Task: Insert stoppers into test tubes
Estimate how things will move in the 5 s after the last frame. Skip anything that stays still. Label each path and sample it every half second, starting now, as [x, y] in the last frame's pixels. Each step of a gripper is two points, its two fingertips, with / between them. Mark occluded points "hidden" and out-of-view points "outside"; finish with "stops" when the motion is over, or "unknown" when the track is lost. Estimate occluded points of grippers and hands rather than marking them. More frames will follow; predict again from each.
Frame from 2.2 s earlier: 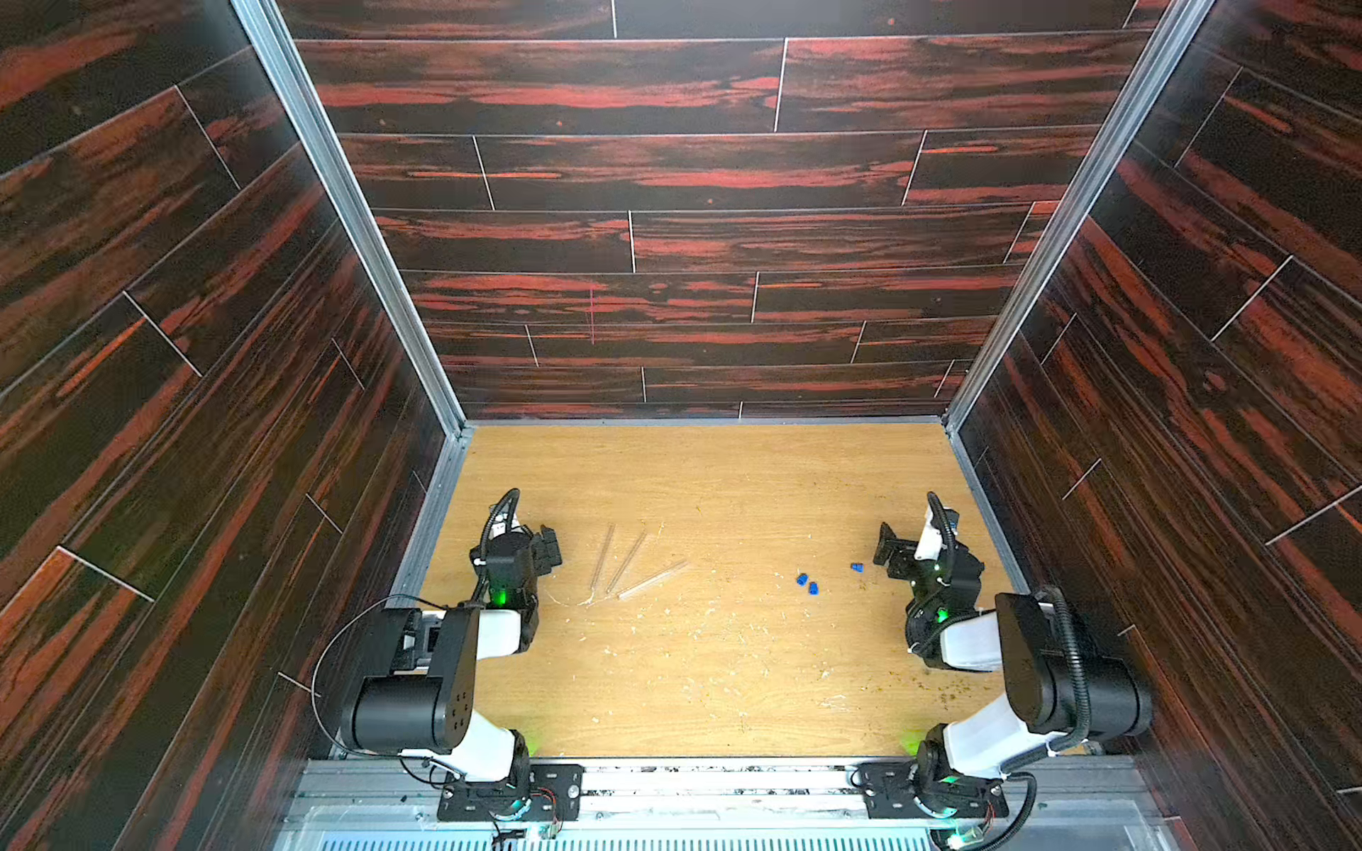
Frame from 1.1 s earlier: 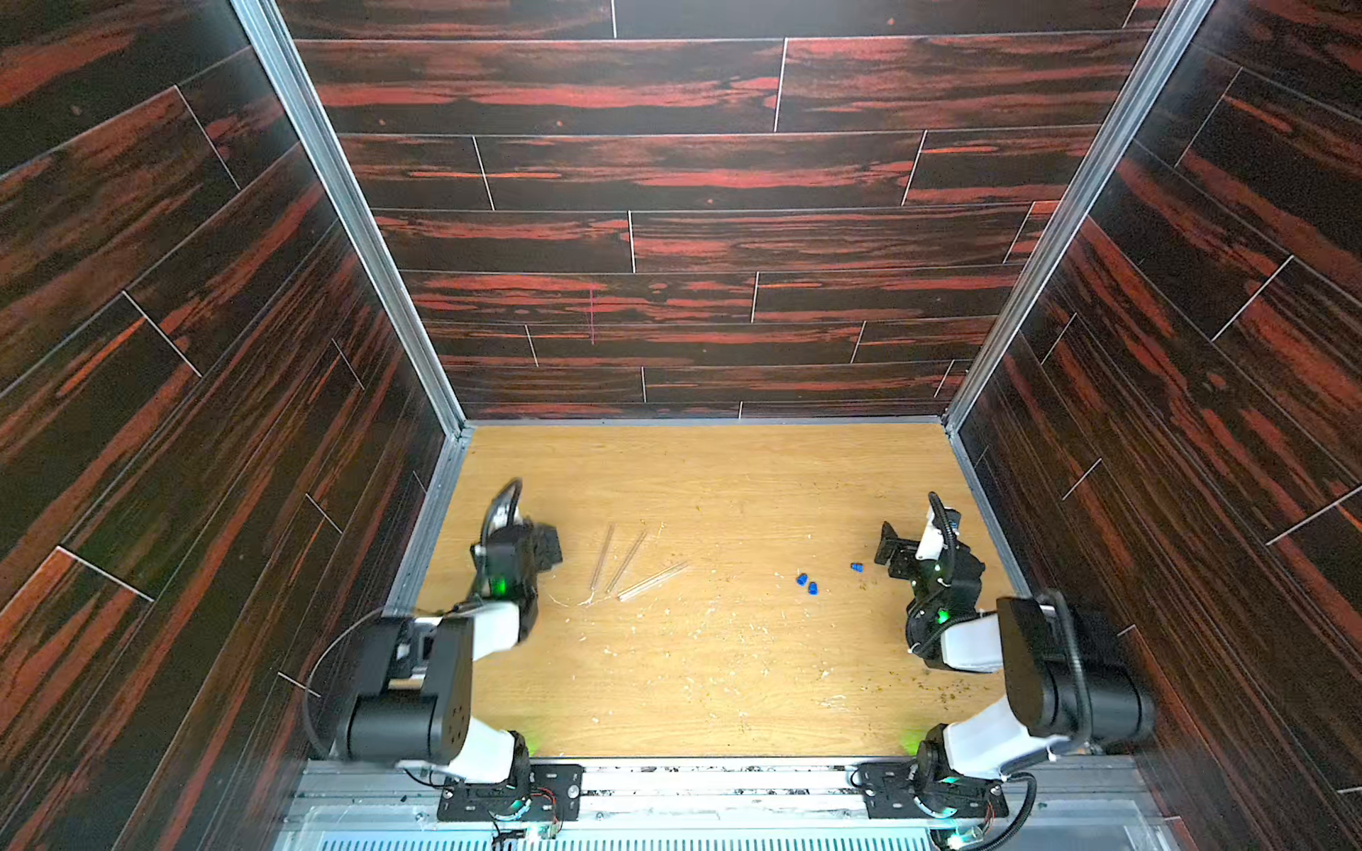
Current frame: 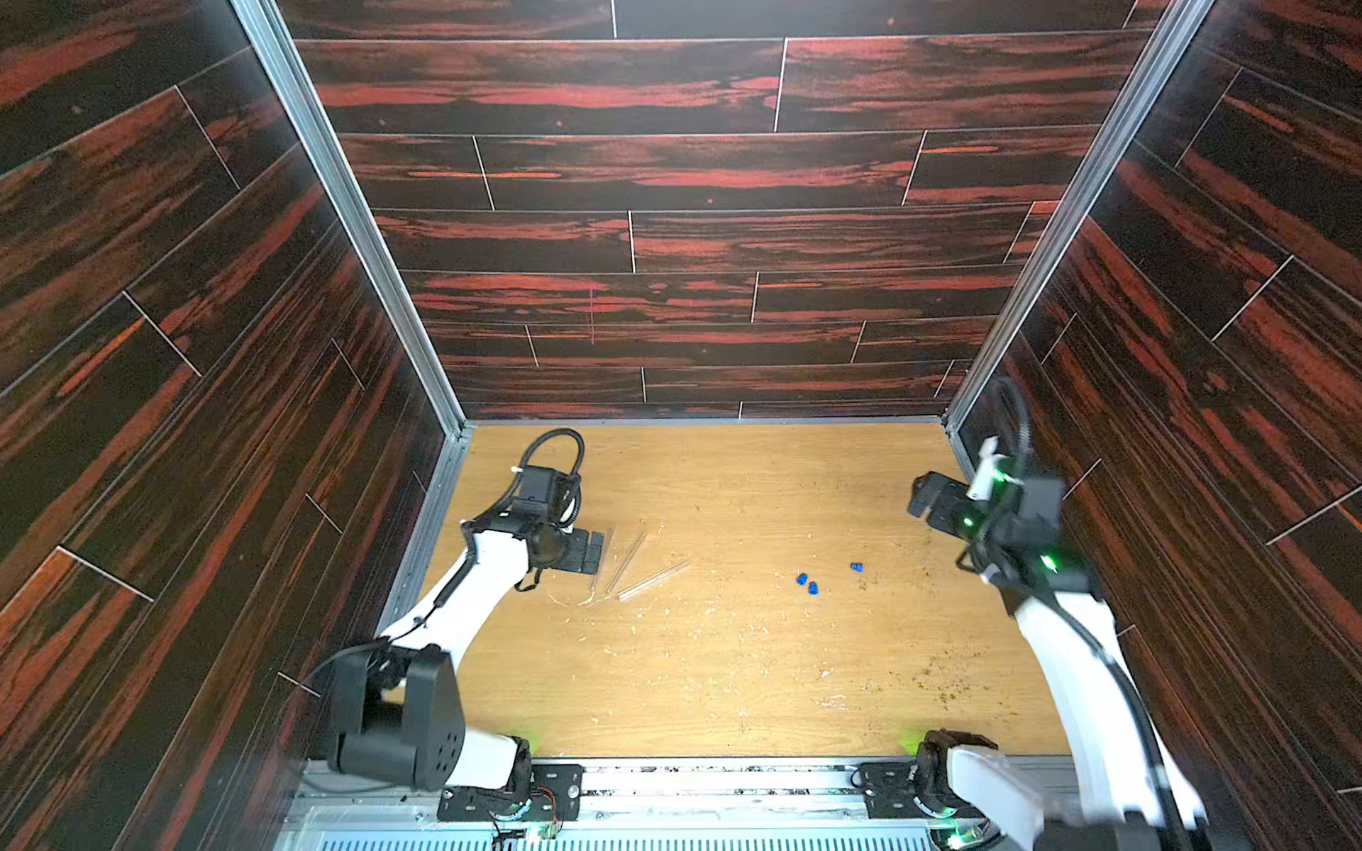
clear test tube: [600, 562] [600, 562] [600, 562] [600, 562] [600, 562] [600, 562] hidden [639, 504] [644, 527] [650, 549] [651, 551]
robot's left gripper: [545, 548]/[597, 556] [571, 557]/[609, 564] [580, 553]/[607, 557] [590, 560]/[608, 563] [597, 566]/[605, 568] [597, 567]/[604, 568] [593, 553]/[600, 555] [616, 514]/[622, 518] [631, 550]/[635, 556] [630, 562]/[634, 568] [632, 565]/[636, 571]
robot's right gripper: [918, 483]/[973, 505] [921, 528]/[984, 543] [915, 556]/[979, 565] [893, 560]/[953, 563] [892, 559]/[953, 561] [892, 559]/[952, 560] [888, 560]/[947, 560] [850, 529]/[899, 526] [778, 503]/[806, 512] [706, 503]/[724, 521] [670, 522]/[682, 538]

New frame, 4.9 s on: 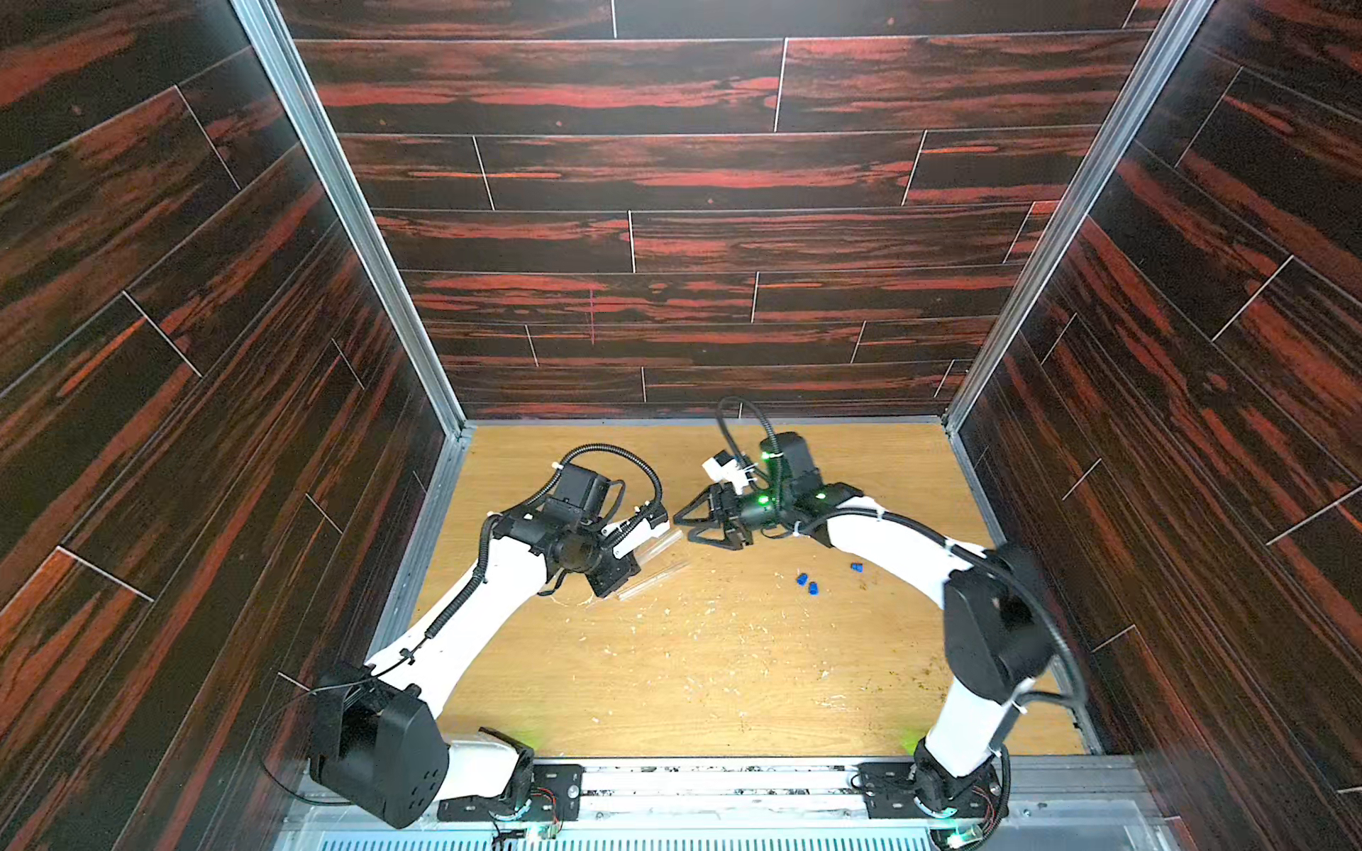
clear test tube: [651, 551] [649, 551] [649, 551] [649, 551] [666, 546] [672, 531] [670, 508] [662, 500] stops
robot's left gripper: [632, 564]/[636, 571] [633, 565]/[637, 572] [633, 566]/[637, 573] [628, 561]/[638, 580] [601, 525]/[636, 558] [611, 478]/[642, 474] [630, 488]/[648, 480] [650, 496]/[663, 492] [658, 496]/[665, 494] stops
robot's right gripper: [676, 519]/[689, 535] [650, 534]/[658, 544] [645, 542]/[650, 547] [644, 548]/[647, 551] [669, 548]/[672, 552] [693, 508]/[695, 512] [692, 493]/[692, 497] [677, 484]/[677, 487] stops

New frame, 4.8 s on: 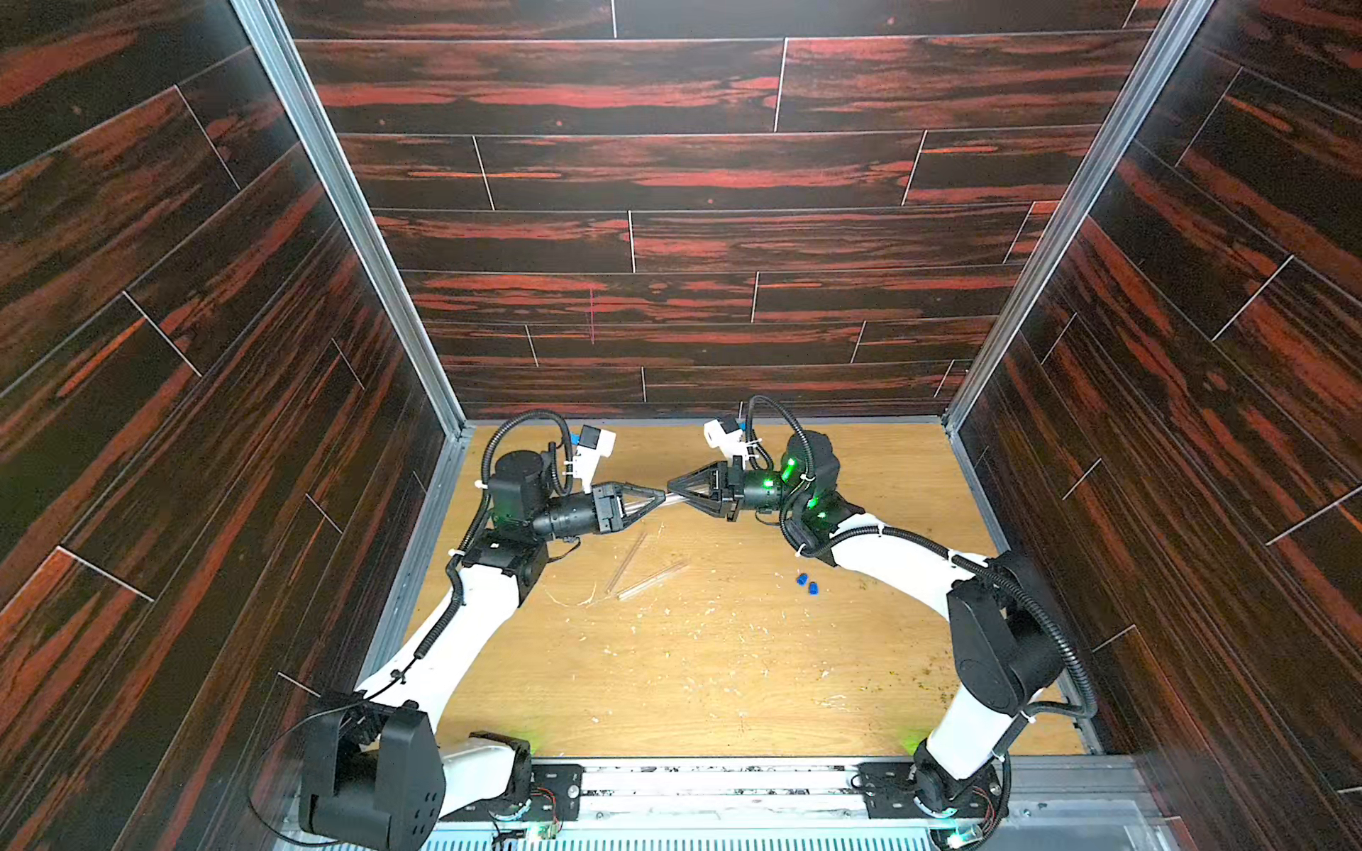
robot's right gripper: [669, 486]/[669, 489] [677, 484]/[680, 494] [737, 475]/[749, 486] [801, 525]/[837, 525] [816, 572]/[851, 578] [814, 581]/[840, 588] [808, 589]/[829, 594] stops

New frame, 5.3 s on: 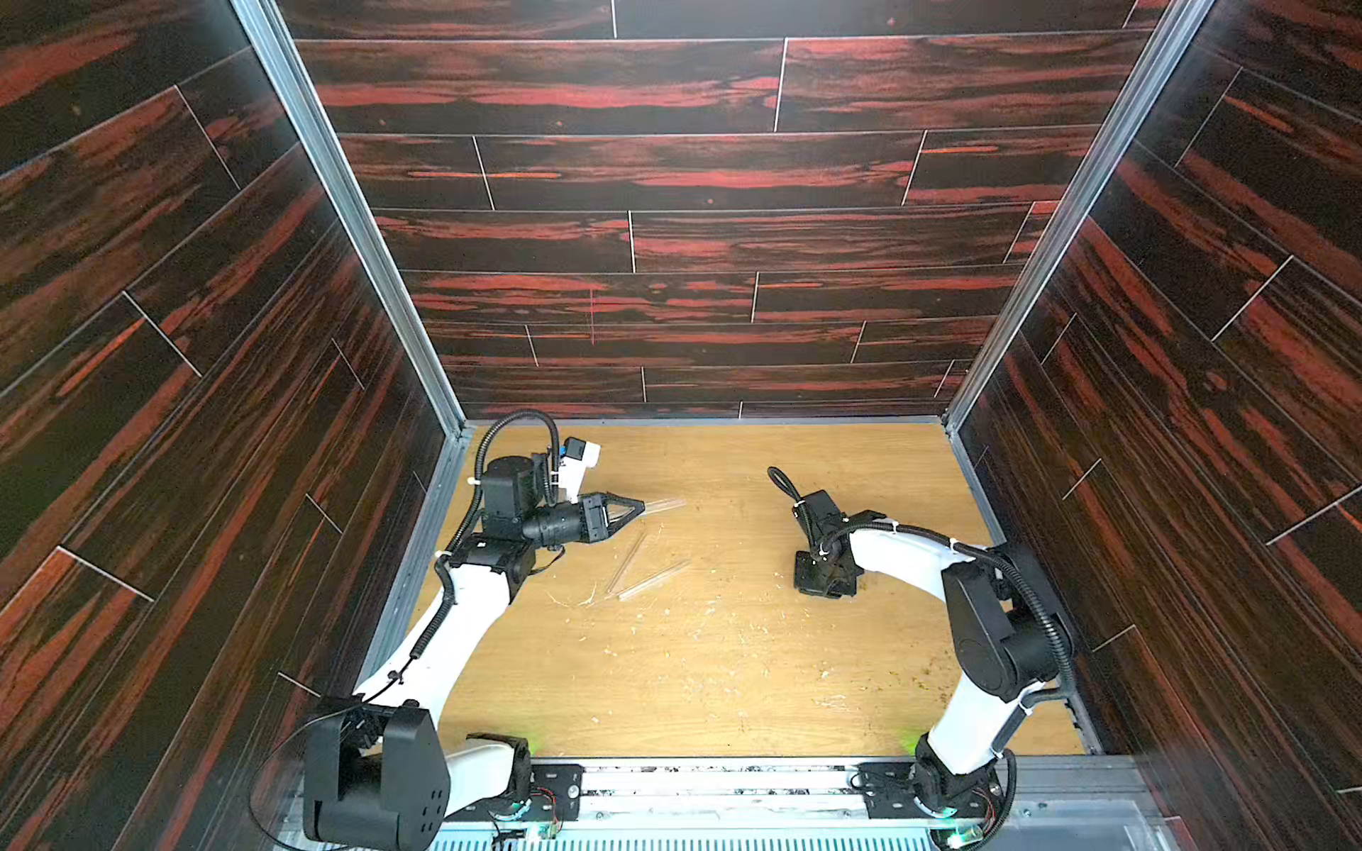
clear test tube: [649, 506] [649, 506] [649, 506] [649, 506] [649, 508] [649, 515] [663, 527] [685, 540] [699, 552] [700, 560] [701, 563]
robot's left gripper: [637, 506]/[641, 505] [637, 506]/[641, 506] [637, 506]/[641, 506] [637, 506]/[641, 506] [637, 506]/[641, 506] [637, 510]/[641, 510] [647, 530]/[651, 530] [675, 536]/[678, 537] [689, 548]/[693, 549] [692, 558]/[695, 559] [693, 559]/[696, 560]
robot's right gripper: [810, 589]/[819, 590] [809, 589]/[821, 591] [810, 590]/[821, 591] [811, 590]/[821, 591] [820, 601]/[827, 602] [805, 562]/[812, 560] [779, 555]/[784, 548] [758, 562]/[760, 554] [747, 566]/[749, 557] stops

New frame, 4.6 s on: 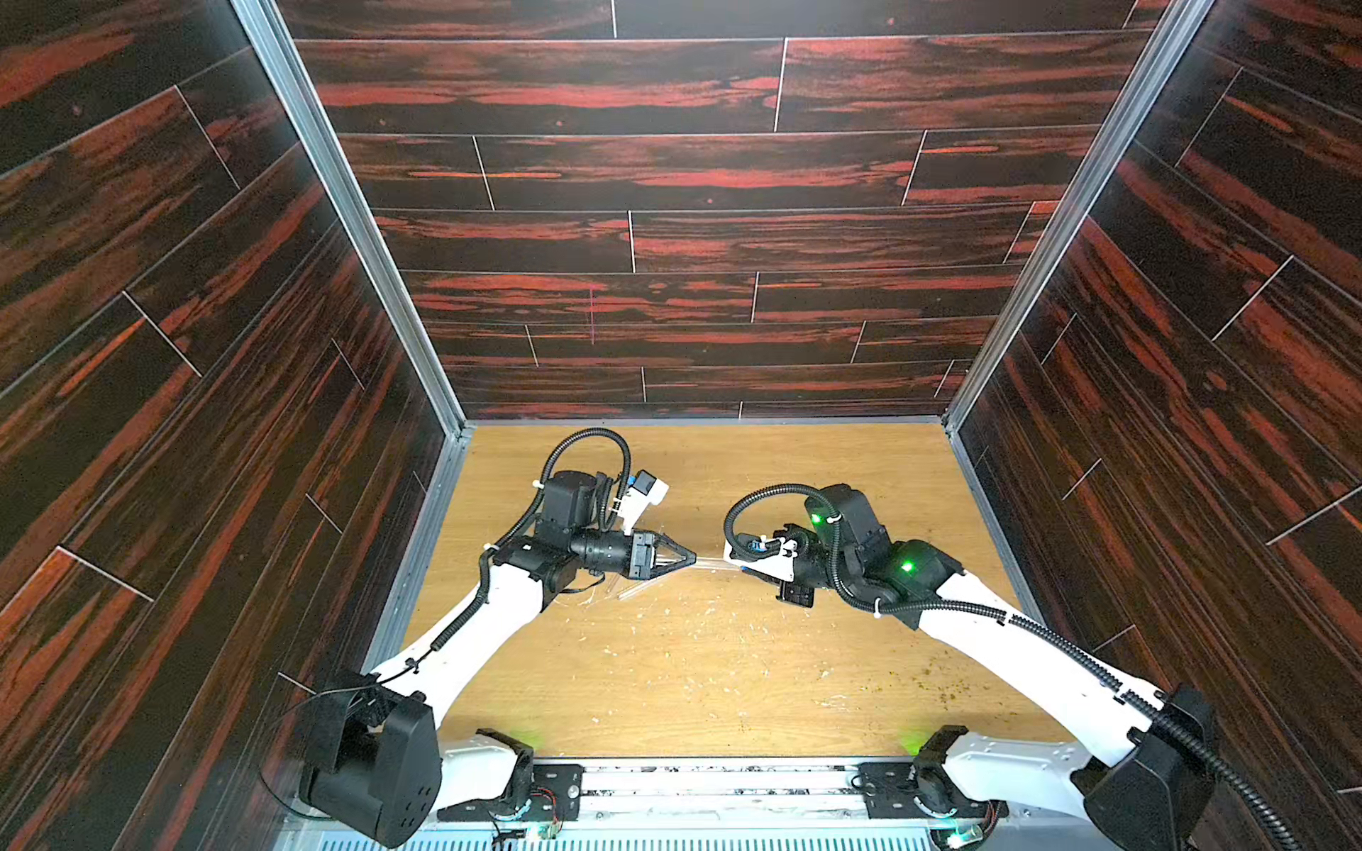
clear test tube: [700, 562] [702, 563] [701, 564] [699, 563] [693, 555] [686, 543] [668, 522] [664, 503] [671, 502] [685, 511] [687, 515]
robot's left gripper: [692, 558]/[695, 559] [693, 559]/[696, 560] [694, 561]/[696, 562] [692, 560]/[695, 561] [694, 561]/[697, 562] [693, 558]/[696, 559] [656, 518]/[659, 518] [651, 501]/[654, 500] [655, 498]/[657, 497] [667, 508]/[669, 508] [669, 512]/[671, 511]
robot's right gripper: [745, 569]/[746, 561] [743, 573]/[744, 564] [741, 575]/[742, 566] [738, 573]/[739, 564] [724, 573]/[725, 559] [715, 574]/[716, 549] [747, 536]/[756, 512] [750, 525]/[757, 507] [738, 526]/[741, 513] stops

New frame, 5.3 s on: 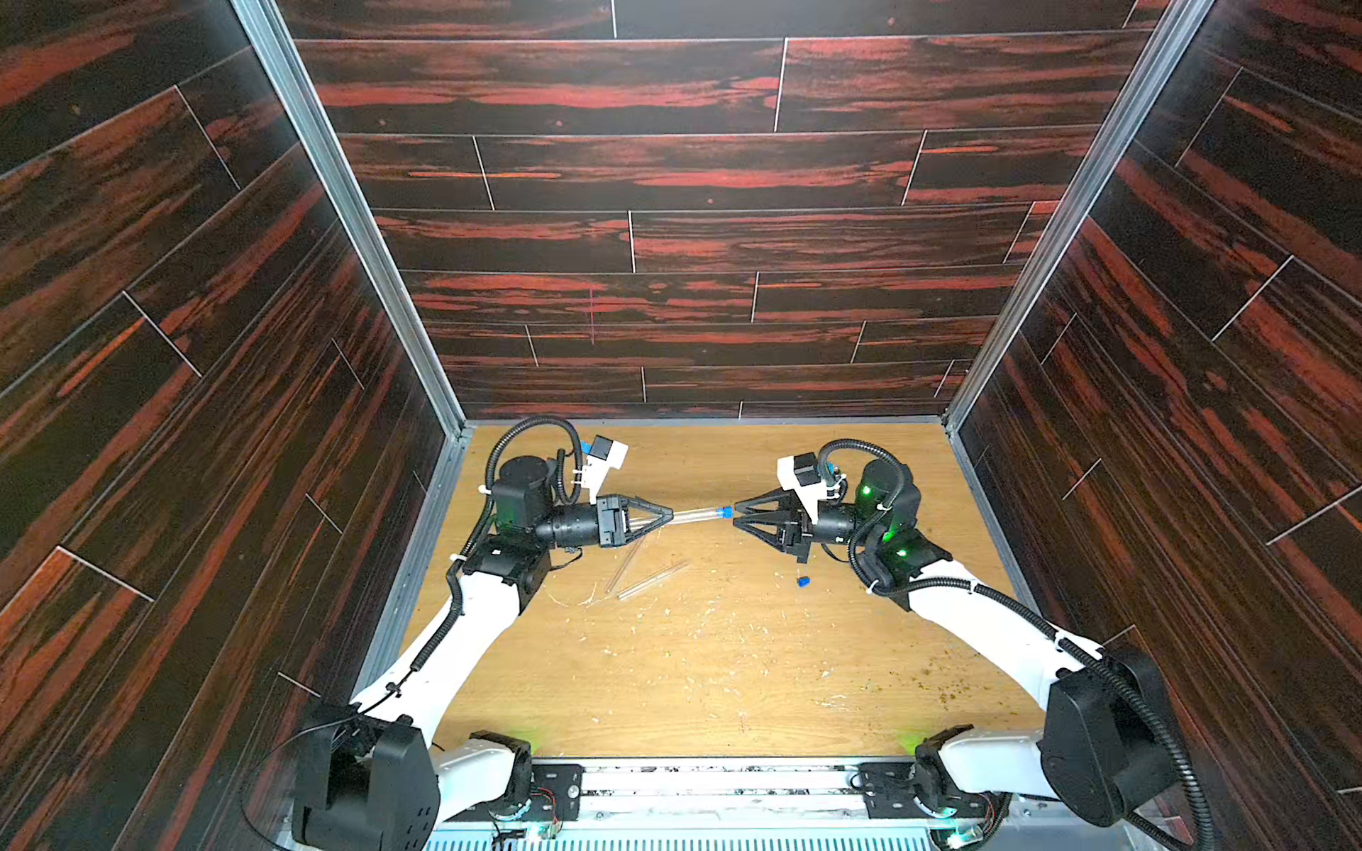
robot's right gripper: [735, 519]/[737, 506] [734, 520]/[735, 512] [731, 517]/[732, 509] [729, 515]/[730, 511] [727, 514]/[728, 510] [725, 513]/[725, 508] [722, 512]/[722, 508] [718, 510]/[719, 506] [716, 507]/[716, 503] stops

